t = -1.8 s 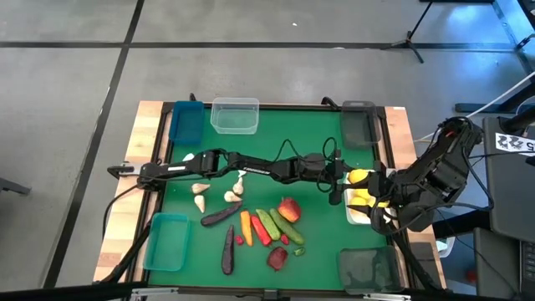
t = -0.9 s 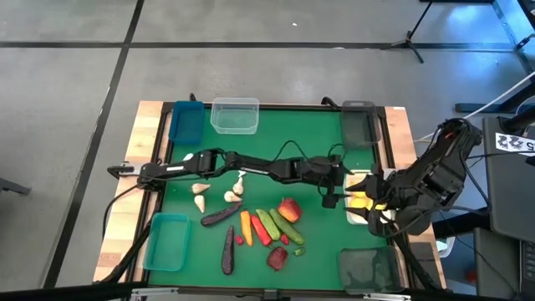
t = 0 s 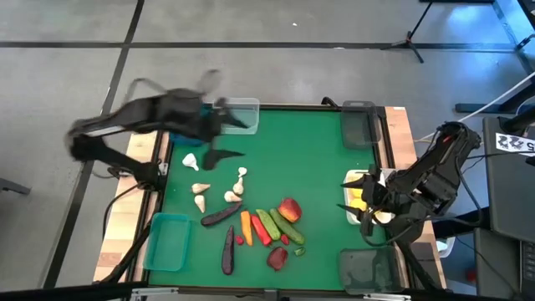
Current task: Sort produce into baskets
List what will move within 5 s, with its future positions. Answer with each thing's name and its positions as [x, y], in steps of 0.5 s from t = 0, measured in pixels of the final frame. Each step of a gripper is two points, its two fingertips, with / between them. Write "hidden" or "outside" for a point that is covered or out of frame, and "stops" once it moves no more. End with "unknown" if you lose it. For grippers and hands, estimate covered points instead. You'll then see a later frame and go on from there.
robot's left gripper: [243, 130]/[239, 156] [227, 129]/[231, 151] [229, 108]/[237, 127] [227, 100]/[234, 116] [232, 126]/[234, 144] [233, 145]/[234, 163] stops
robot's right gripper: [337, 206]/[341, 188] [326, 207]/[332, 190] [346, 144]/[360, 128] [358, 132]/[372, 117] [319, 160]/[330, 146] [282, 187]/[289, 173] [293, 202]/[301, 182] [288, 212]/[296, 193] [285, 216]/[293, 198] [282, 205]/[289, 190] [287, 196]/[294, 180]

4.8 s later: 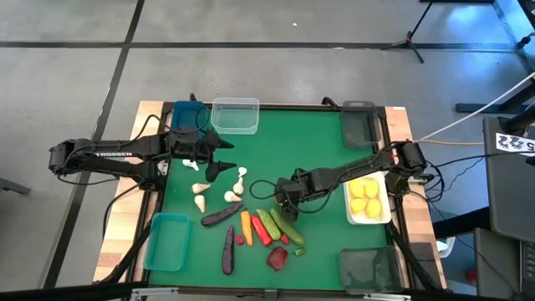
red-yellow pomegranate: hidden hidden hidden [354, 111] [354, 112] [355, 111] [356, 111] [357, 115] [360, 130] stops
robot's right gripper: [284, 204]/[290, 188] [298, 176]/[305, 160] [331, 124]/[345, 114] [347, 113]/[364, 109] [347, 113]/[364, 108] [347, 113]/[364, 108] [350, 111]/[367, 105] [347, 114]/[365, 109] [347, 119]/[365, 113] [313, 133]/[328, 129] [289, 221]/[286, 199]

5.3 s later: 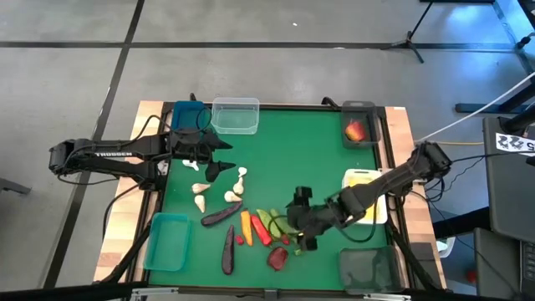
robot's right gripper: [287, 232]/[287, 207] [267, 252]/[259, 223] [275, 256]/[266, 229] [286, 258]/[272, 237] [286, 263]/[269, 246] [286, 266]/[270, 249] [284, 264]/[271, 250] [286, 258]/[278, 248] [281, 232]/[275, 219] [295, 161]/[295, 146] [323, 95]/[331, 84]

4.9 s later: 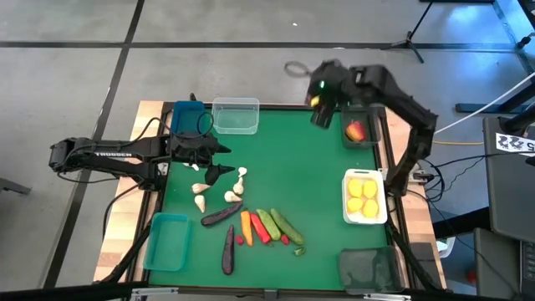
dark red pomegranate: hidden [344, 91] [354, 116] [355, 114] [352, 117] hidden hidden hidden [351, 116] stops
robot's left gripper: [231, 152]/[234, 169] [230, 151]/[234, 168] [230, 150]/[234, 167] [230, 150]/[234, 167] [230, 151]/[234, 167] [219, 157]/[224, 174] [191, 147]/[207, 157] [180, 157]/[197, 165] [182, 160]/[199, 168] [182, 162]/[194, 168] [187, 163]/[196, 167]
robot's right gripper: [316, 106]/[323, 93] [339, 93]/[349, 86] [349, 119]/[359, 113] [348, 114]/[361, 109] [342, 116]/[356, 112] [331, 116]/[340, 109] [324, 147]/[328, 131] [323, 157]/[327, 138] [324, 163]/[327, 145] stops

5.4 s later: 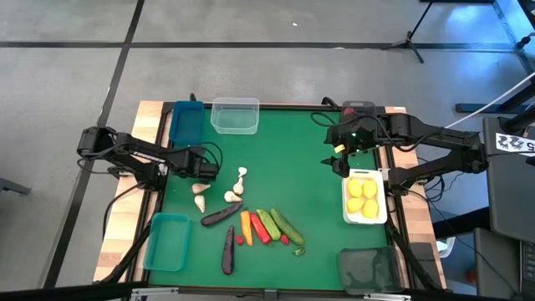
robot's left gripper: [189, 163]/[196, 167] [190, 160]/[201, 169] [190, 153]/[200, 162] [193, 151]/[203, 161] [190, 156]/[199, 165] [189, 159]/[195, 164] [196, 160]/[199, 163] [220, 146]/[223, 149] [221, 116]/[225, 118] [223, 109]/[230, 113] [229, 145]/[232, 153]

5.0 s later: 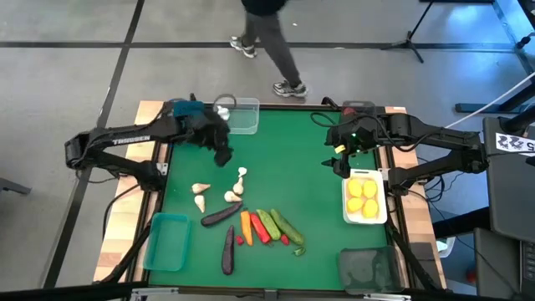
cream garlic bulb: [200, 188] [200, 188] hidden hidden hidden [210, 166] [219, 127] [220, 112] hidden hidden hidden
robot's left gripper: [229, 145]/[232, 153] [204, 170]/[208, 179] [196, 181]/[201, 190] [198, 188]/[202, 196] [198, 191]/[200, 196] [211, 178]/[215, 183] [220, 129]/[225, 133] [217, 116]/[222, 118] [222, 118]/[228, 122] [218, 118]/[226, 124] [233, 136]/[237, 145]

